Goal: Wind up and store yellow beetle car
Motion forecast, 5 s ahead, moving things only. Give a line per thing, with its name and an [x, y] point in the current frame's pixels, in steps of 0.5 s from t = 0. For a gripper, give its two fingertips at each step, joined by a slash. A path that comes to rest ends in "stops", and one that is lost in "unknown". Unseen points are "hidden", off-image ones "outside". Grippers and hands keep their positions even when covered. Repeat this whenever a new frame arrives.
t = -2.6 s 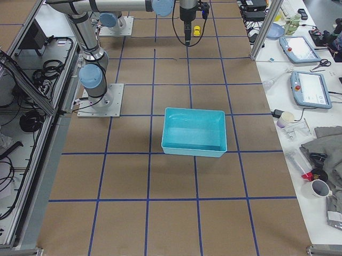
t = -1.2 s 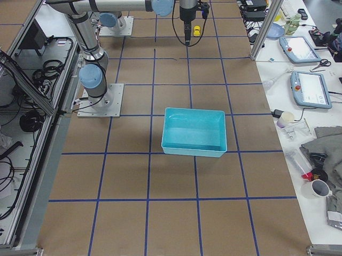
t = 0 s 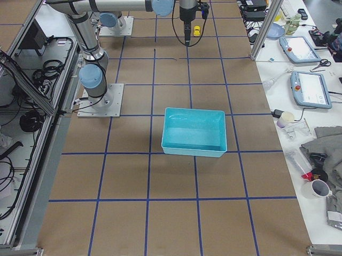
robot's left gripper: outside outside outside outside outside outside outside outside/[186, 2] [195, 7]/[190, 13] [200, 16]/[191, 20] [206, 23]/[195, 25]

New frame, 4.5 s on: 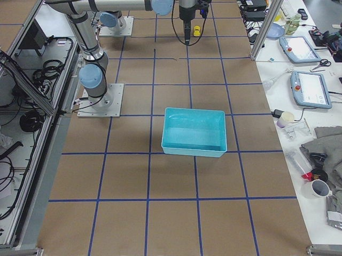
yellow beetle toy car: [197, 31] [197, 31] [197, 31] [197, 31] [197, 31] [197, 31] [197, 26] [196, 22] [195, 21] [194, 21] [202, 51]
robot's left gripper: [200, 16]/[191, 20] [206, 23]/[195, 25] [205, 27]/[194, 27] [203, 29]/[192, 29] [201, 30]/[193, 30] [199, 31]/[195, 31] [200, 30]/[195, 30] [199, 25]/[194, 25] [196, 20]/[192, 20] [198, 18]/[190, 18] [200, 17]/[191, 17]

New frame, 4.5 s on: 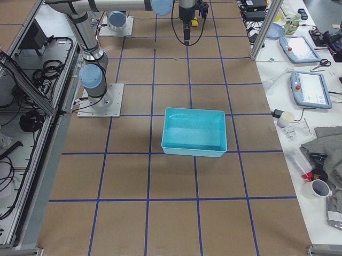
yellow beetle toy car: [194, 21] [202, 51] [210, 80] [219, 109] [219, 109] [219, 109] [219, 109] [219, 109] [219, 109] [219, 107] [220, 103]
robot's left gripper: [198, 18]/[190, 18] [200, 17]/[191, 17] [200, 19]/[191, 20] [198, 14]/[189, 15] outside/[187, 1] outside outside stops
robot's right gripper: [186, 35]/[186, 45] [186, 35]/[186, 45] [186, 35]/[186, 45] [186, 35]/[187, 46] [189, 37]/[189, 47] [199, 48]/[203, 59] [208, 71]/[218, 80] [211, 90]/[225, 94] [210, 102]/[225, 102] [214, 110]/[228, 107] [215, 111]/[222, 110]

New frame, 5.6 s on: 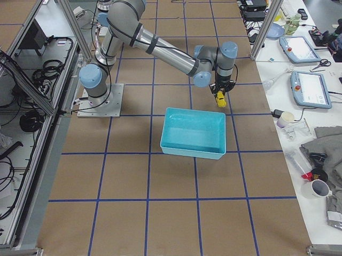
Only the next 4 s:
yellow beetle toy car: [220, 99] [213, 107] [206, 115] [198, 125] [191, 134] stops
robot's right gripper: [216, 96]/[223, 95] [212, 91]/[219, 90] [202, 112]/[210, 113] [190, 129]/[198, 130] [187, 128]/[198, 130] [190, 108]/[207, 111] [188, 70]/[206, 75] [185, 43]/[199, 49] [184, 32]/[193, 41]

